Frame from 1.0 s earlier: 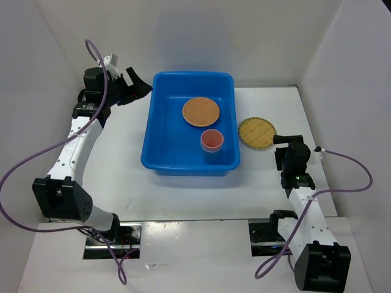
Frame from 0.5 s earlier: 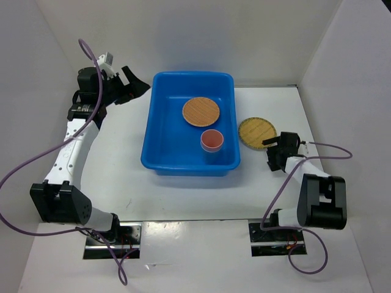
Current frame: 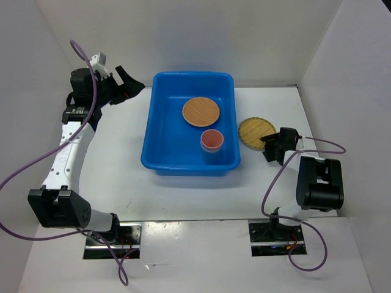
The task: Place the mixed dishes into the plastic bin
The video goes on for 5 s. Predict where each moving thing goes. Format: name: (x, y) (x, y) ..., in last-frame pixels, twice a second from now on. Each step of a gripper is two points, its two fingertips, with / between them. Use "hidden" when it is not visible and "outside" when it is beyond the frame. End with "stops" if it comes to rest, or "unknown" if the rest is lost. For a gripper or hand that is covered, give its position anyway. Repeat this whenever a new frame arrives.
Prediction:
yellow woven bamboo plate: (257, 133) (257, 131) (263, 125) (270, 104) (240, 84) (215, 84) (206, 90) (203, 96) (200, 102) (199, 107) (199, 107)
robot's left gripper: (128, 91)/(143, 85) (125, 90)/(141, 84) (126, 92)/(142, 86) (127, 91)/(142, 85) (131, 92)/(145, 87) (133, 94)/(147, 89) (133, 95)/(147, 90) (133, 95)/(147, 90) (134, 97)/(148, 92) (134, 97)/(148, 92) (133, 100)/(148, 95)
robot's right gripper: (261, 139)/(264, 152) (260, 143)/(261, 145) (268, 139)/(268, 139) (281, 121)/(281, 121) (249, 96)/(249, 96) (226, 97)/(226, 97) (214, 98)/(214, 98) (211, 105)/(211, 105) (210, 106)/(211, 107) (207, 103)/(219, 109) (223, 76)/(242, 85)

